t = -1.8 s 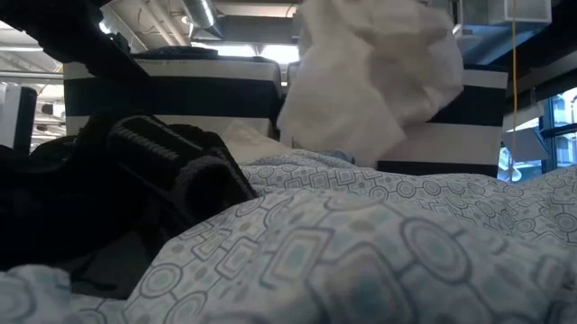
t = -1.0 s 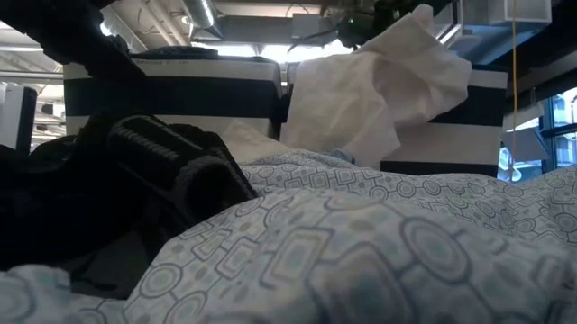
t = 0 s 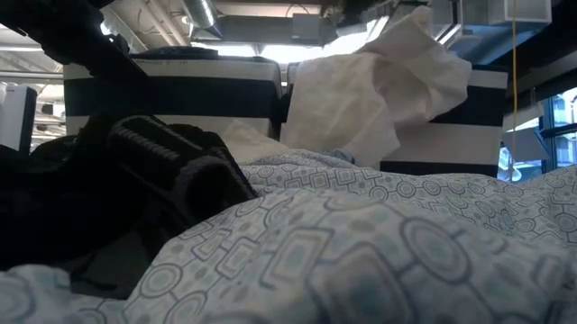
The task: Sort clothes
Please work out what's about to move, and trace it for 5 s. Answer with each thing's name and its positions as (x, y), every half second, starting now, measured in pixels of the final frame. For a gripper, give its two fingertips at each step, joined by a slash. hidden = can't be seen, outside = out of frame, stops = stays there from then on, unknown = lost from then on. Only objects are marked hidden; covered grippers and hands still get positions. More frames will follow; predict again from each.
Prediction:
large white cloth: (370, 95) (370, 95) (370, 95) (370, 95) (373, 78) (371, 45) (362, 38) hidden hidden hidden hidden
right gripper: outside outside (380, 110)/(374, 106) (365, 112)/(359, 108) (361, 75)/(354, 72) (362, 17)/(354, 16) (367, 30)/(362, 30) (372, 59)/(361, 59) (379, 63)/(361, 63) outside (296, 56)/(278, 41)

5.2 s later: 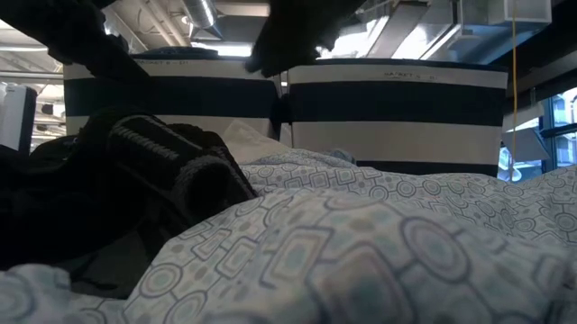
small white cloth: (252, 148) (252, 148) (252, 151) (254, 153) (279, 112) (311, 60) (343, 9) (389, 47) hidden hidden hidden
right gripper: (267, 76)/(247, 70) (277, 119)/(253, 122) (284, 162)/(254, 160) (273, 164)/(262, 162) outside outside outside (403, 50)/(398, 49) (424, 76)/(404, 76) (402, 43)/(382, 41) (382, 25)/(365, 20)

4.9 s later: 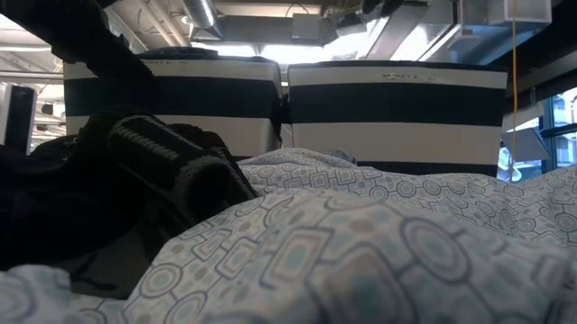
plain black garment: (59, 176) (59, 176) (59, 176) (59, 176) (59, 176) (60, 173) (125, 114) (214, 66) (242, 53) (234, 45) hidden
black socks with gray stripes: (122, 193) (122, 193) (122, 193) (122, 193) (122, 193) (119, 193) (107, 193) (101, 193) stops
blue patterned gown: (352, 243) (352, 243) (352, 243) (352, 243) (352, 243) (349, 243) (336, 243) (329, 243) stops
left gripper: (156, 83)/(149, 89) (156, 81)/(149, 87) (175, 69)/(170, 76) (142, 104)/(123, 110) (104, 148)/(68, 153) (92, 167)/(66, 171) (144, 68)/(135, 71) (216, 2)/(207, 3) (236, 12)/(227, 13) (236, 31)/(227, 36) (225, 70)/(197, 72)
right gripper: (384, 16)/(365, 13) (373, 61)/(362, 50) (323, 86)/(313, 74) (319, 89)/(314, 74) (326, 92)/(319, 82) (324, 94)/(318, 84) (320, 101)/(315, 91) (316, 107)/(312, 97) (313, 109)/(309, 99) (311, 110)/(307, 100) (307, 113)/(305, 103)

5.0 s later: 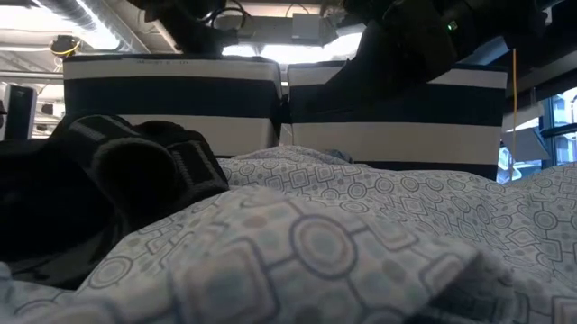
black socks with gray stripes: (101, 193) (101, 193) (101, 193) (101, 193) (101, 193) (101, 193) (99, 191) (96, 186) (95, 148) (95, 88) (141, 64)
blue patterned gown: (329, 243) (329, 243) (329, 243) (329, 243) (329, 243) (329, 243) (329, 243) (329, 243) (325, 239) (319, 233) (310, 232)
left gripper: (225, 70)/(197, 72) (230, 59)/(207, 61) outside outside (124, 35)/(107, 70) (98, 104)/(57, 135) (72, 154)/(29, 166) (55, 161)/(35, 166) (71, 106)/(62, 111) (106, 22)/(97, 26) (146, 8)/(137, 12)
right gripper: (307, 113)/(305, 103) (315, 113)/(311, 103) (313, 120)/(310, 108) (312, 124)/(308, 110) (311, 122)/(307, 108) (308, 119)/(305, 106) stops

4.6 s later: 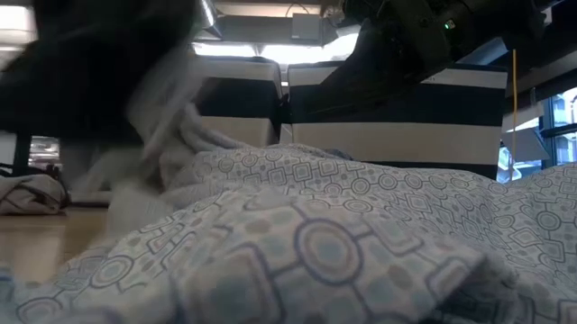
black socks with gray stripes: (95, 76) (152, 61) (209, 46) (183, 52) hidden hidden hidden hidden hidden hidden hidden
blue patterned gown: (317, 232) (308, 232) (299, 232) stops
left gripper: (113, 5)/(104, 9) (155, 9)/(146, 13) (197, 13)/(188, 17) (184, 33)/(173, 35) (186, 51)/(162, 51) (171, 48)/(154, 54) (154, 34)/(147, 48) (130, 48)/(124, 63) (84, 117)/(73, 124) (38, 187)/(23, 184) (33, 198)/(18, 197)
right gripper: (307, 119)/(303, 106) (307, 119)/(303, 106) (307, 119)/(303, 106) (310, 125)/(306, 109) (311, 127)/(307, 111) (311, 126)/(307, 110) (311, 125)/(307, 110) (310, 128)/(305, 112) (306, 131)/(301, 114) (302, 135)/(297, 117) (301, 134)/(297, 116)

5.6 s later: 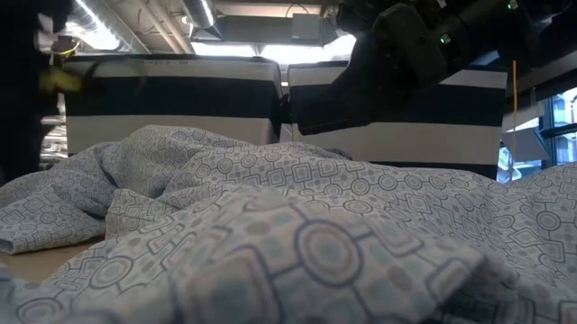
white socks with purple trim: hidden (79, 81) (173, 31) (193, 24) (209, 17) (225, 12) (251, 10) (307, 5) (351, 15) hidden hidden
left gripper: (23, 182)/(14, 182) (32, 31)/(20, 52) (122, 0)/(113, 5) (139, 0)/(130, 2) (151, 0)/(140, 0) (153, 0)/(140, 0) outside outside (159, 47)/(151, 55) (155, 60)/(149, 68) (156, 69)/(149, 76)
right gripper: (301, 134)/(297, 116) (290, 97)/(287, 83) (261, 7)/(254, 0) (219, 24)/(205, 14) (188, 25)/(174, 15) (197, 9)/(189, 4) (237, 3)/(230, 1) outside (353, 40)/(343, 41) (367, 60)/(358, 60) (380, 76)/(363, 74)

